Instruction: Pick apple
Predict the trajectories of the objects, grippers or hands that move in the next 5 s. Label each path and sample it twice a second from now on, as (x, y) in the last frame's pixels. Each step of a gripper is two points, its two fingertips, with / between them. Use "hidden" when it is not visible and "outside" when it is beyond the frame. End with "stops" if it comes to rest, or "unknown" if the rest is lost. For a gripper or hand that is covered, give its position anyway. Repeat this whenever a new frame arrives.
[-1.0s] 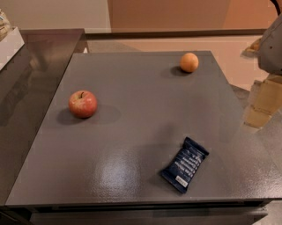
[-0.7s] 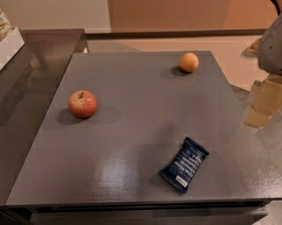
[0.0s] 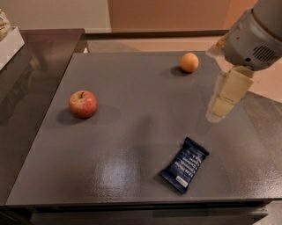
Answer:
red apple: (83, 104) (83, 104) (83, 104) (83, 104) (83, 104) (80, 103) (79, 99) (80, 94) (82, 85) (81, 67) (81, 48)
robot gripper: (213, 120)/(208, 53) (172, 116)/(169, 55) (137, 118)/(137, 60) (111, 120)/(115, 64) (93, 123)/(99, 70) (79, 125)/(87, 74) (76, 121)/(82, 78) (77, 112)/(81, 83) (79, 102)/(83, 76) (79, 85)/(82, 58) (79, 69)/(82, 39)

